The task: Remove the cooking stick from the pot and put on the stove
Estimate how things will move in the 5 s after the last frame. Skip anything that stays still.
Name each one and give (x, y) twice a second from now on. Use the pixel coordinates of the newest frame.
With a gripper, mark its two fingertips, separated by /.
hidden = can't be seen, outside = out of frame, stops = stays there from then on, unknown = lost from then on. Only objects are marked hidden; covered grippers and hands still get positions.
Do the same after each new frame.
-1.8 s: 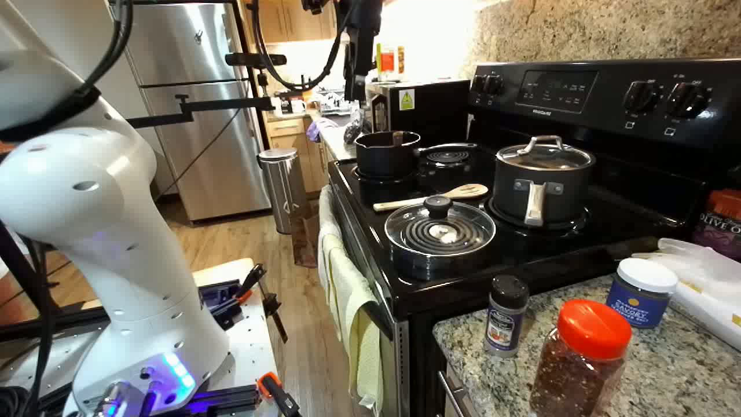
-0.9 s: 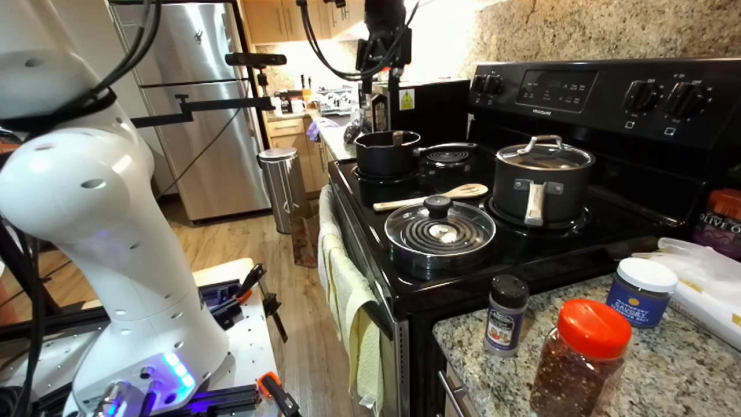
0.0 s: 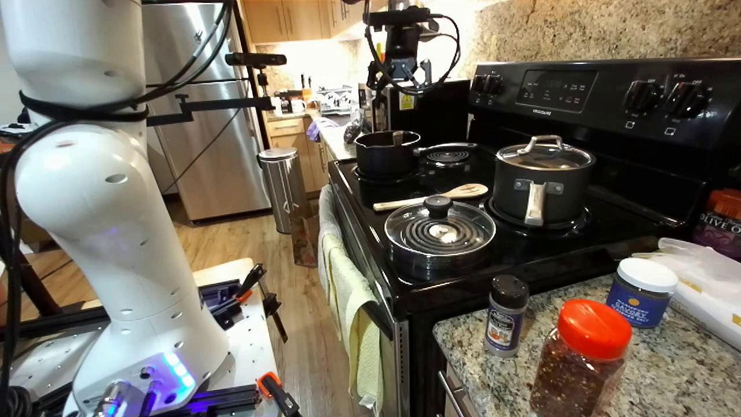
gripper: (415, 108)/(380, 108) (416, 110)/(381, 110) (423, 114)/(388, 115) (421, 136)/(388, 133) (417, 149)/(387, 145) (410, 152)/(395, 149) (405, 150)/(402, 150) (405, 148)/(403, 148) (406, 144)/(403, 143) (413, 128)/(411, 128) (413, 130)/(411, 129)

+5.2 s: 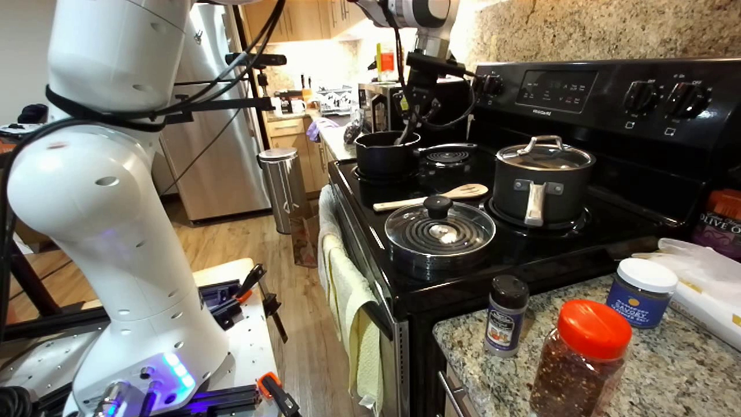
gripper: (411, 135)/(409, 135) (406, 146)/(404, 146) (408, 150)/(401, 149) (418, 149)/(395, 144) (429, 146)/(398, 143) (430, 144)/(399, 144) (425, 146)/(406, 148) (418, 149)/(414, 150) (418, 150)/(414, 150) (428, 144)/(409, 147) (431, 140)/(401, 145)

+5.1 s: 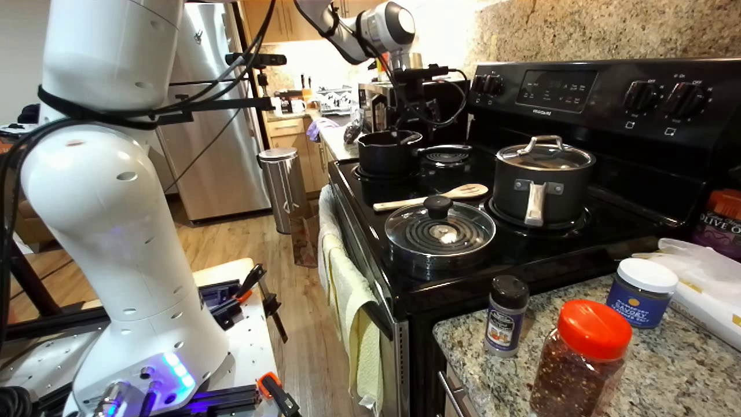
wooden cooking spoon: (404, 141) (404, 141) (407, 140) (410, 138) (413, 136) (415, 131) (415, 115) (431, 109) (443, 116) (450, 122) (461, 125)
gripper: (431, 141)/(401, 146) (431, 140)/(402, 146) (430, 141)/(406, 146) (427, 140)/(417, 143) (427, 139)/(418, 141) (427, 135)/(418, 137) (426, 117)/(417, 119) (437, 107)/(427, 108) (444, 129)/(434, 129) (438, 150)/(429, 148) (442, 153)/(433, 151)

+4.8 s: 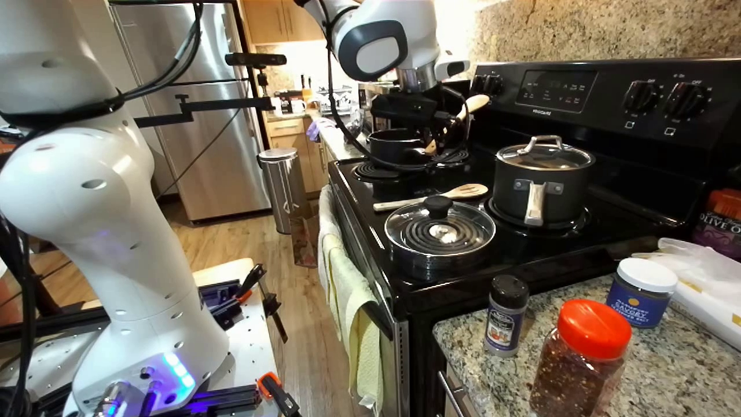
wooden cooking spoon: (459, 122) (465, 130) (462, 143) (458, 157) (447, 170) (431, 179) (419, 182) stops
gripper: (440, 153)/(430, 151) (441, 163)/(431, 160) (434, 178)/(425, 174) (425, 189)/(418, 184) (418, 199)/(411, 194) (399, 201)/(393, 196) (389, 191)/(378, 184) (394, 181)/(373, 166) (397, 162)/(372, 148) (400, 131)/(370, 124) (411, 132)/(383, 127)

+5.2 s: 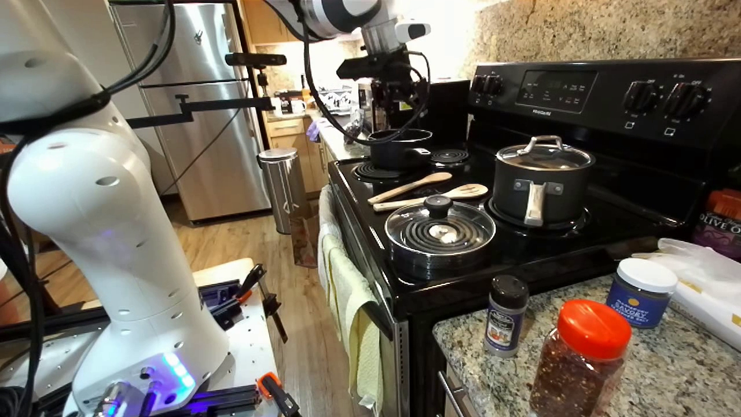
gripper: (422, 126)/(394, 124) (420, 126)/(399, 131) (386, 143)/(374, 152) (385, 147)/(373, 156) (386, 148)/(371, 155) (398, 138)/(373, 143) (401, 137)/(376, 142) (421, 133)/(387, 138) (430, 144)/(396, 147) (433, 147)/(400, 151) (433, 149)/(400, 152)

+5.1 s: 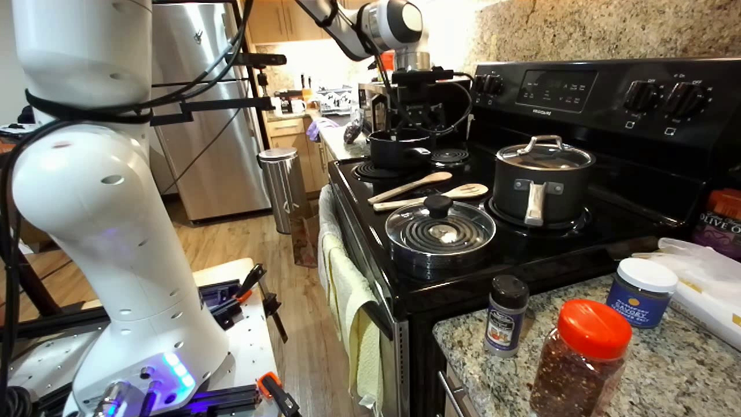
small black saucepan: (401, 149) (401, 149) (401, 149) (401, 149) (403, 149) (406, 149) (410, 150) stops
gripper: (433, 148)/(400, 151) (437, 148)/(405, 151) (441, 152)/(413, 155) (434, 158)/(421, 158) (434, 157)/(421, 158) (428, 155)/(415, 155) (414, 163)/(401, 163) (417, 161)/(389, 161) (419, 158)/(387, 158) (423, 160)/(395, 162) (414, 167)/(401, 168)

